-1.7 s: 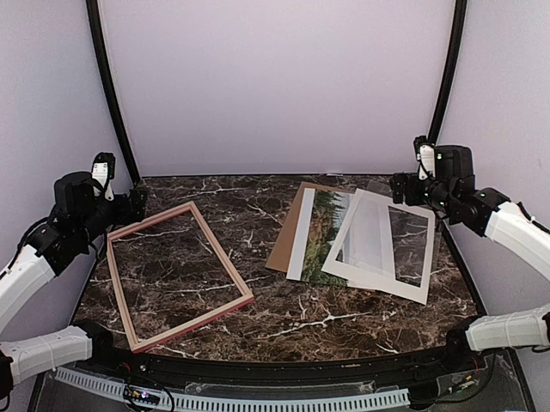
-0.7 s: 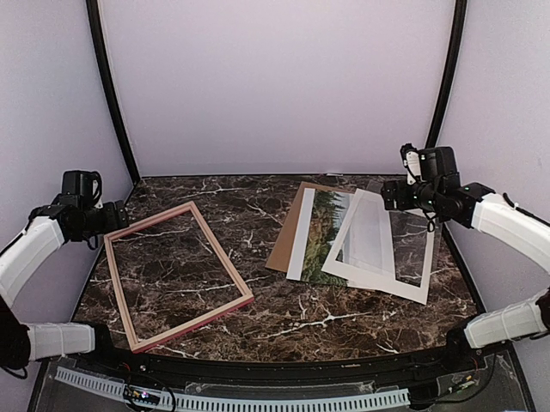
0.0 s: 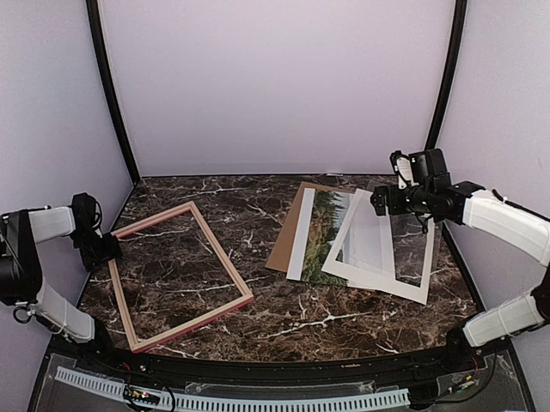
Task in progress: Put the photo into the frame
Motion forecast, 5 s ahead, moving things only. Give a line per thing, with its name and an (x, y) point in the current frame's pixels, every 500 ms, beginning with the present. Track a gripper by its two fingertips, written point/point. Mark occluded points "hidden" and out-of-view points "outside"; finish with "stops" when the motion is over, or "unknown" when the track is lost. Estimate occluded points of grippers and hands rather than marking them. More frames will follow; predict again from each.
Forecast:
wooden picture frame: (169, 262) (171, 261) (194, 254) (220, 250) (231, 252) (231, 252) (231, 252) (231, 252) (225, 252) (219, 252) (219, 252)
clear plastic sheet: (394, 228) (394, 228) (394, 228) (394, 228) (394, 228) (394, 228) (392, 228) (380, 225) (363, 223) (355, 223) (356, 223)
white mat border: (386, 238) (386, 238) (386, 238) (386, 238) (386, 238) (386, 238) (386, 238) (378, 237) (360, 239) (351, 240) (351, 240)
robot's left gripper: (100, 268)/(120, 258) (111, 275)/(122, 270) (140, 250)/(146, 250) (170, 239)/(177, 239) (178, 238)/(189, 239) (182, 212)/(202, 212) (213, 211)/(234, 212) (265, 222)/(286, 227) (293, 234)/(315, 237) stops
robot's right gripper: (372, 199)/(404, 196) (367, 199)/(397, 196) (367, 201)/(397, 199) (370, 215)/(400, 213) (410, 222)/(438, 231) (422, 231)/(448, 242) (417, 229)/(439, 239) (408, 233)/(428, 236) (386, 235)/(404, 234) (383, 238)/(404, 239) (383, 235)/(403, 242)

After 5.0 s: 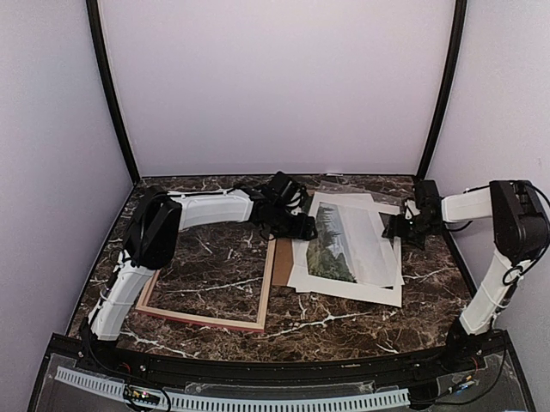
clear plastic sheet: (356, 223) (356, 225) (358, 230) (360, 232) (360, 232) (360, 231) (360, 228) (361, 219) (374, 206) (354, 197) (348, 195)
robot's left gripper: (296, 235)/(316, 237) (303, 241)/(319, 241) (306, 242)/(321, 242) (306, 242)/(321, 242) (305, 242)/(320, 242) (304, 243)/(320, 244) (304, 243)/(319, 244) (276, 213)/(297, 214) (169, 213)/(194, 210) (153, 234)/(175, 233) (160, 250)/(176, 248)
robot's right gripper: (384, 235)/(403, 242) (389, 233)/(403, 242) (397, 239)/(408, 248) (400, 233)/(409, 240) (397, 231)/(403, 236) (396, 232)/(400, 236) (397, 230)/(398, 231) (399, 207)/(400, 207) (398, 173)/(398, 174) (383, 162)/(383, 162) (379, 155)/(379, 156)

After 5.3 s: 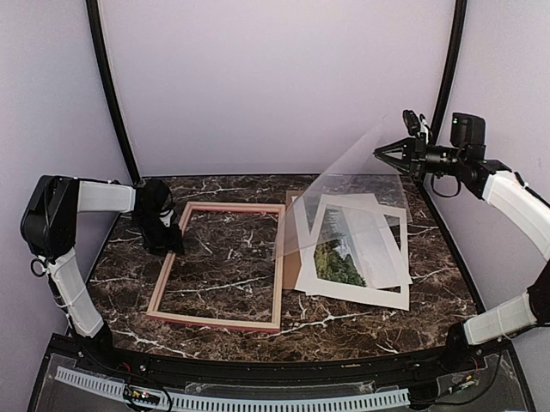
wooden picture frame: (227, 254) (254, 263) stops
clear plastic sheet: (345, 195) (328, 197) (257, 218) (243, 239) (249, 256) (254, 259) stops
white mat border: (360, 243) (379, 238) stops
landscape photo: (347, 237) (364, 232) stops
brown backing board: (331, 235) (354, 233) stops
robot's left gripper: (170, 255)/(184, 253) (192, 269)/(207, 267) (147, 228)/(170, 220) (131, 220)/(156, 212) (142, 224)/(167, 217) (158, 227)/(185, 221) (162, 229)/(190, 223) (164, 230)/(192, 225) stops
robot's right gripper: (376, 154)/(376, 154) (353, 153)/(354, 154) (273, 169)/(274, 169) (275, 241)/(275, 241) (289, 253)/(289, 253) (295, 259)/(296, 259) (295, 261)/(295, 262) stops

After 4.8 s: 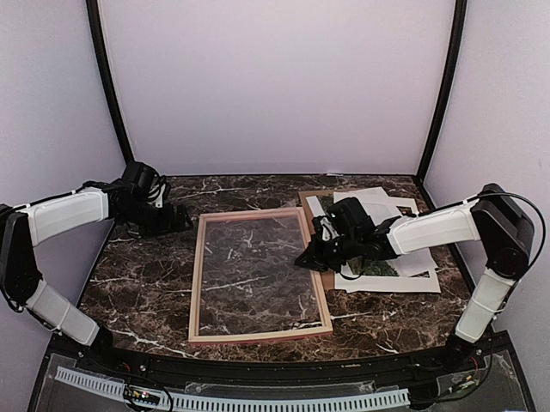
robot's left gripper: (165, 232)/(193, 226) (165, 232)/(193, 227) (166, 233)/(194, 227) (167, 234)/(195, 228) (178, 235)/(205, 230) (211, 245)/(236, 239) (227, 256)/(252, 252) (214, 249)/(243, 249) (192, 243)/(224, 249) (189, 245)/(221, 253) (186, 246)/(218, 255)
robot's right gripper: (296, 264)/(297, 264) (297, 262)/(298, 262) (297, 261)/(297, 262) (294, 261)/(297, 263) (288, 263)/(298, 268) (283, 266)/(303, 271) (288, 269)/(313, 272) (295, 267)/(321, 268) (301, 270)/(323, 269) (309, 282)/(328, 279) (311, 290)/(328, 286)

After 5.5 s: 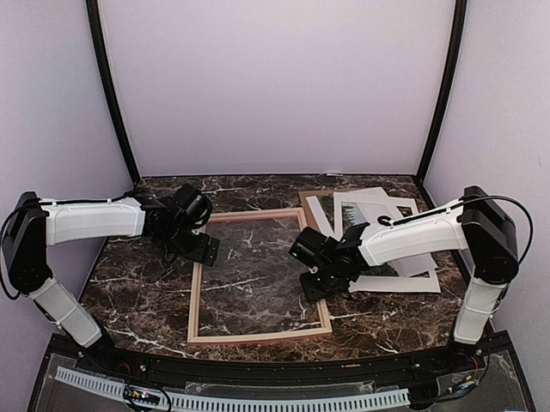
wooden picture frame: (255, 264) (253, 264) (251, 264) (245, 262) (238, 261) stops
clear plastic sheet: (255, 264) (253, 264) (251, 264) (245, 262) (238, 261) stops
robot's left gripper: (182, 248)/(214, 257) (172, 251)/(204, 258) (174, 258)/(201, 262) (167, 260)/(188, 263) (162, 249)/(190, 251) (181, 226)/(208, 225) (211, 233)/(238, 235) (249, 233)/(274, 236) (298, 251)/(320, 258) (318, 261)/(339, 266) (318, 258)/(337, 263)
robot's right gripper: (307, 295)/(324, 289) (311, 295)/(329, 289) (309, 302)/(323, 299) (290, 302)/(303, 299) (307, 258)/(332, 256) (398, 224)/(422, 230) (421, 248)/(443, 259) (422, 265)/(443, 278) (420, 270)/(434, 280) (417, 270)/(428, 279) (417, 268)/(425, 275)

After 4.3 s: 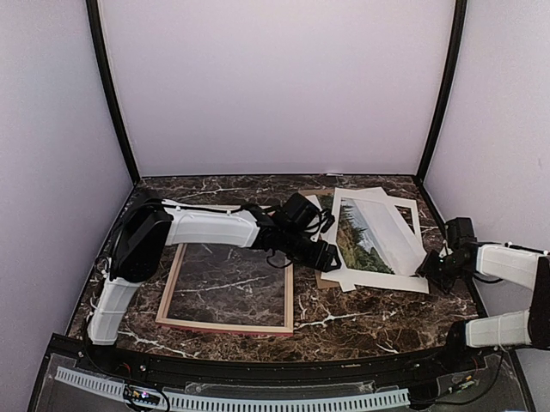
robot's left gripper: (318, 260)/(338, 265) (317, 259)/(337, 264) (318, 259)/(337, 263) (323, 263)/(342, 265) (322, 261)/(341, 259) (314, 253)/(336, 254) (315, 251)/(337, 251) (313, 252)/(335, 251) (320, 259)/(341, 254) (325, 262)/(344, 255) (325, 264)/(344, 259)
robot's right gripper: (418, 270)/(430, 280) (417, 269)/(425, 276) (416, 271)/(426, 278) (414, 270)/(423, 277) (413, 270)/(422, 276) (413, 270)/(421, 276) (410, 270)/(419, 276) (409, 270)/(418, 276) (408, 270)/(416, 276) (405, 271)/(413, 277) (398, 273)/(405, 279)

